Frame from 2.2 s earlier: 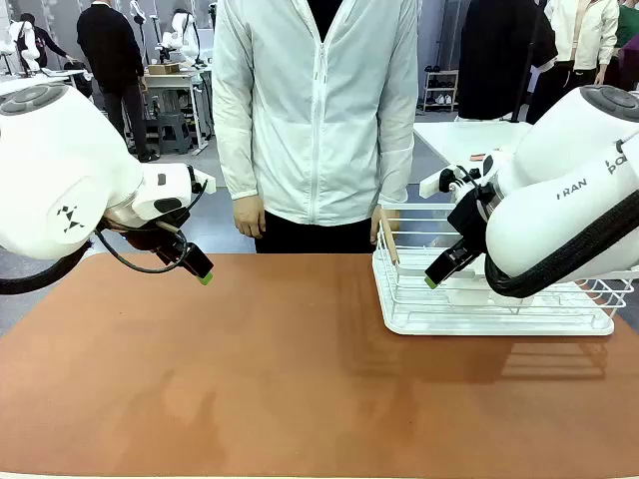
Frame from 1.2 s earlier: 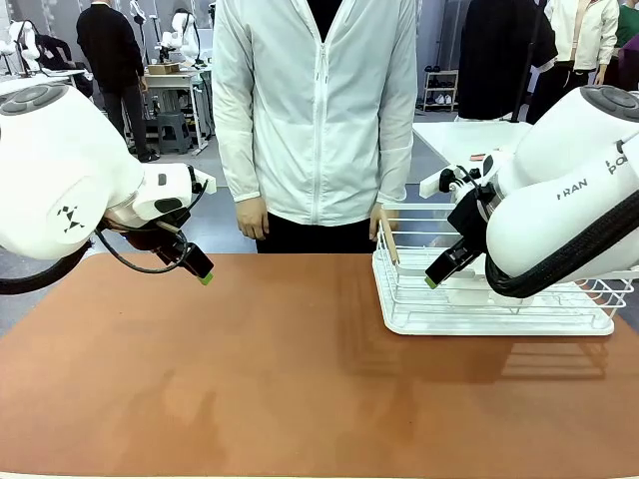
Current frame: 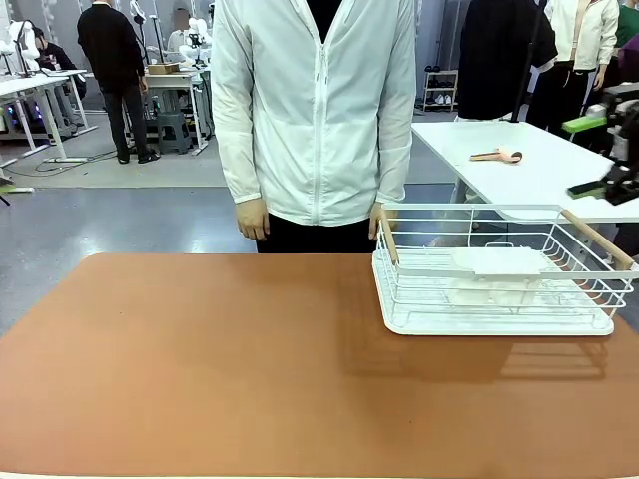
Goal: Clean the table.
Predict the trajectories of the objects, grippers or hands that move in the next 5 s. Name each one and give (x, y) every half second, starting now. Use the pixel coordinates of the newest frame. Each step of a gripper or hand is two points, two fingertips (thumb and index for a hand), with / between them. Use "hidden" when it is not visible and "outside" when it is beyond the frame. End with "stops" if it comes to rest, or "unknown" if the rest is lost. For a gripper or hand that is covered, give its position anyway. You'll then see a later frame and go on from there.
pink lint roller: (498, 156) (498, 156) (498, 156) (498, 156) (498, 156) (500, 153) (508, 139) (431, 125) (410, 132) (441, 152) (471, 172)
hand on the left: (269, 233)/(265, 241) (269, 233)/(265, 240) (269, 233)/(265, 239) (265, 234)/(260, 242) (267, 239)/(261, 246) (308, 245)/(301, 253) (376, 220)/(365, 226) (362, 174)/(351, 184) (338, 164)/(329, 176) (321, 180)/(315, 193) (305, 197)/(301, 211)
hand on the right: (370, 237)/(376, 241) (371, 236)/(377, 240) (371, 236)/(377, 239) (366, 233)/(372, 237) (383, 215)/(387, 220) (458, 157)/(454, 168) (501, 138)/(495, 148) (438, 117)/(433, 132) (421, 120)/(414, 140) (452, 140)/(439, 163) (483, 161)/(464, 186)
robot's left gripper: outside/(12, 190) outside outside outside outside stops
robot's right gripper: (572, 192)/(570, 132) outside outside outside stops

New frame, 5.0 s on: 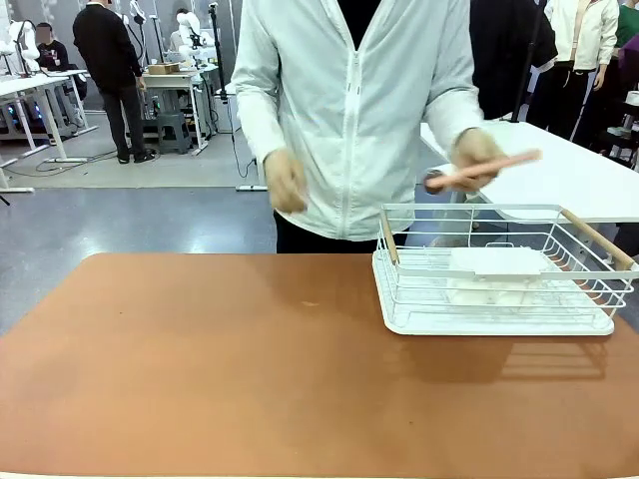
pink lint roller: (471, 172) (484, 172) (488, 172) (480, 173) (478, 173) (482, 169) (484, 169) (483, 173) (482, 177) stops
hand on the left: (305, 197)/(301, 211) (298, 222)/(294, 234) (286, 239)/(282, 248) (272, 237)/(268, 247) (265, 237)/(261, 246) (264, 238)/(260, 249) (266, 238)/(262, 249) (266, 239)/(261, 249) (264, 240)/(260, 250) stops
hand on the right: (483, 161)/(464, 186) (491, 159)/(480, 184) (494, 158)/(485, 183) (485, 159)/(477, 183) (483, 158)/(475, 183) (488, 156)/(479, 180) (490, 156)/(481, 180) (489, 159)/(481, 183) (487, 163)/(481, 186) stops
robot's right gripper: outside outside outside outside outside (631, 157)/(617, 88) (569, 169)/(555, 105) (532, 186)/(515, 127) (519, 192)/(502, 138) (508, 186)/(497, 152) (498, 175)/(497, 171)

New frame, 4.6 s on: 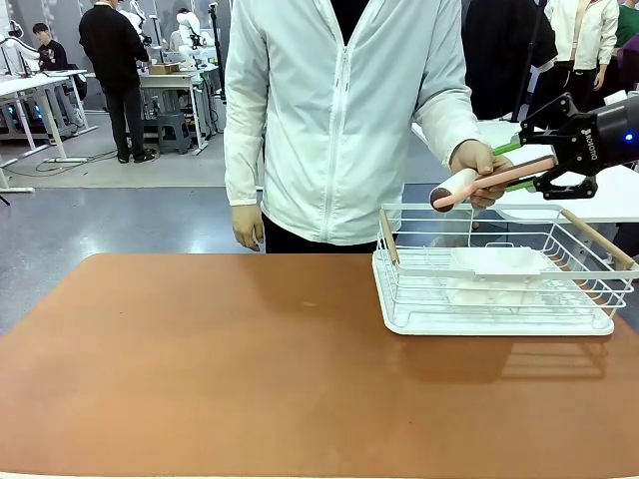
white wire dish rack: (501, 273) (501, 273) (501, 273) (501, 273) (501, 273) (501, 273) (499, 272) (489, 264) (472, 253) (326, 211) (301, 192)
hand on the left: (263, 241)/(258, 251) (261, 241)/(256, 251) (260, 242)/(256, 252) (260, 244)/(256, 252) (262, 245)/(257, 253) (277, 245)/(272, 254) (314, 239)/(314, 251) (341, 241)/(339, 265) (354, 238)/(351, 271) (248, 190)/(236, 213) (231, 169)/(220, 194)
hand on the right: (485, 168)/(481, 190) (483, 166)/(479, 189) (491, 161)/(482, 188) (492, 152)/(479, 183) (421, 165)/(424, 180) (416, 230)/(422, 237) (466, 221)/(478, 233) (501, 217)/(516, 238) (519, 210)/(538, 238) (406, 194)/(415, 216) (383, 184)/(390, 208)
robot's right gripper: (505, 184)/(496, 158) (498, 176)/(497, 171) stops

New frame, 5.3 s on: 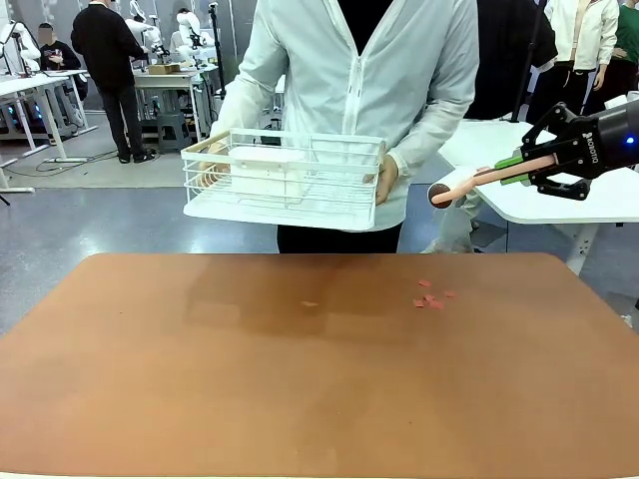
pink lint roller: (480, 181) (480, 181) (480, 181) (505, 206) (524, 222) (527, 232) (526, 247) (523, 257) (520, 268) (515, 278) (503, 285)
white wire dish rack: (286, 181) (292, 170) (286, 157) (298, 157) (302, 156) stops
hand on the left: (221, 157)/(211, 183) (228, 155)/(215, 180) (225, 140)/(215, 168) (234, 143)/(223, 169) (236, 142)/(226, 168) stops
hand on the right: (368, 179)/(374, 204) (372, 163)/(379, 186) (365, 146)/(367, 171) (376, 145)/(379, 169) (381, 145)/(384, 170) stops
robot's right gripper: (503, 180)/(499, 168) (503, 180)/(499, 168) (503, 180)/(499, 168) (527, 194)/(519, 186) (548, 213)/(541, 209) (549, 214)/(542, 210) (542, 245)/(535, 241) (545, 252)/(539, 247) (545, 257)/(539, 252) (537, 270)/(532, 264) (533, 274)/(529, 268)

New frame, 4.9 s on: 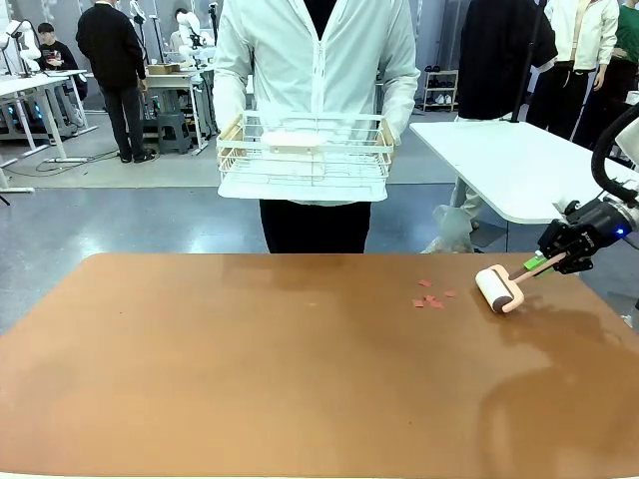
pink lint roller: (510, 284) (472, 288) (434, 292) (394, 301) (384, 264) (403, 232) (452, 220) (520, 209) (567, 209) (577, 213) (577, 213)
white wire dish rack: (304, 158) (302, 157) (301, 157) (301, 158) (301, 159) (301, 159) (299, 160) (296, 160) (293, 160) stops
red paper scraps: (432, 296) (421, 294) (410, 292) (366, 303) hidden hidden hidden hidden hidden hidden hidden
hand on the left: (240, 142)/(229, 168) (239, 141)/(227, 167) (238, 140)/(226, 167) (238, 140)/(227, 167) (238, 141)/(227, 167) (237, 141)/(226, 168) (235, 142)/(224, 169) (231, 142)/(220, 169) (228, 142)/(217, 170) (226, 144)/(215, 172) (223, 146)/(213, 174)
hand on the right: (381, 146)/(385, 172) (381, 146)/(384, 173) (380, 147)/(383, 173) (379, 147)/(383, 174) (378, 147)/(382, 174) (377, 147)/(381, 174) (376, 146)/(380, 173) (374, 145)/(378, 171) (371, 145)/(375, 171) (369, 146)/(374, 172) (366, 147)/(372, 174)
robot's right gripper: (534, 274)/(529, 268) (518, 275)/(514, 269) (458, 282)/(454, 275) (417, 293)/(413, 286) (402, 265)/(398, 257) (428, 221)/(425, 213) (461, 215)/(456, 208) (544, 192)/(535, 187) (596, 193)/(585, 191) stops

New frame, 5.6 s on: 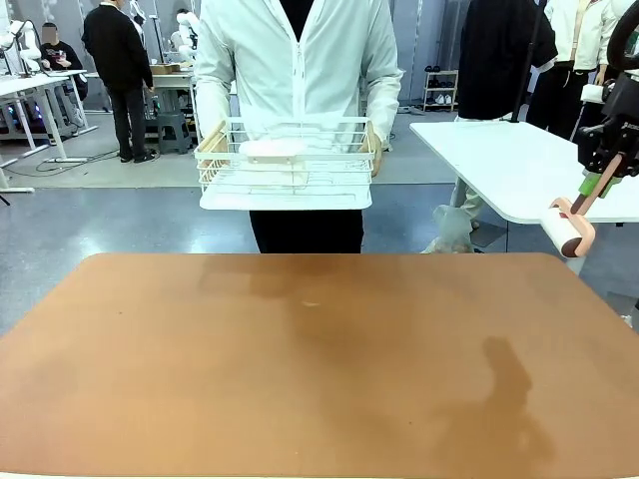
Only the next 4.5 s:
pink lint roller: (577, 213) (577, 213) (577, 213) (577, 213) (577, 213) (577, 213) (577, 213) (577, 213) (574, 212) (558, 210)
white wire dish rack: (287, 165) (297, 182) (316, 236) (320, 267) (319, 275) stops
hand on the left: (220, 149)/(210, 177) (225, 159)/(216, 183) (227, 200)/(222, 229) (216, 232)/(206, 252) (238, 232)/(231, 242) (257, 228)/(253, 236) (261, 232)/(257, 241) (252, 232)/(247, 240) (248, 232)/(243, 240) (263, 232)/(259, 241)
hand on the right: (363, 149)/(370, 176) (371, 163)/(380, 184) (401, 196)/(409, 222) (416, 228)/(429, 254) (416, 234)/(425, 251) (402, 233)/(407, 241) (384, 233)/(389, 239) (372, 230)/(377, 235) (364, 228)/(369, 232) (372, 231)/(377, 235)
robot's right gripper: (597, 195)/(585, 193) (597, 195)/(585, 193) (597, 195)/(585, 193) (597, 195)/(585, 193) (597, 195)/(585, 193) (597, 195)/(585, 193) (597, 195)/(585, 193) (597, 195)/(585, 193) (597, 195)/(585, 193) (577, 196)/(566, 192)

